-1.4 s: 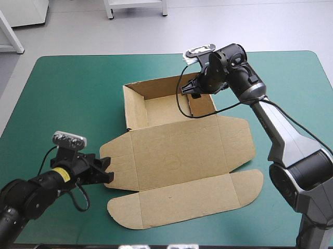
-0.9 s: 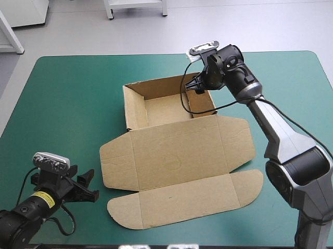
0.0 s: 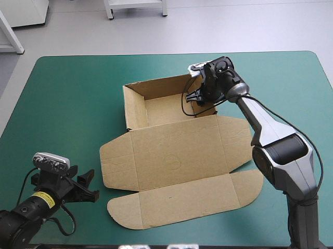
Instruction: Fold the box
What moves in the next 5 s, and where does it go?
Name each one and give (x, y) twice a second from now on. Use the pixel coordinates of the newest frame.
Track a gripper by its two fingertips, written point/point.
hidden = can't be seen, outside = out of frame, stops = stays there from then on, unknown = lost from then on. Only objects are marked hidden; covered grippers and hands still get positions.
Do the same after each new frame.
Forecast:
open cardboard box: (179, 152) (182, 151) (204, 140) (231, 129) (261, 128) (291, 128) (293, 128) stops
left gripper: (93, 170)/(98, 193) (93, 170)/(98, 193) (93, 171)/(98, 194) (93, 171)/(98, 194) (93, 171)/(98, 194) (93, 171)/(98, 194) (93, 171)/(98, 194) (93, 171)/(99, 194) (94, 169)/(99, 193) (95, 164)/(100, 190) (97, 162)/(101, 189)
right gripper: (201, 104)/(212, 100) (209, 104)/(215, 102) (236, 97)/(240, 96) (273, 95)/(277, 95) outside outside outside outside outside (296, 59)/(307, 63) (228, 170)/(225, 147)

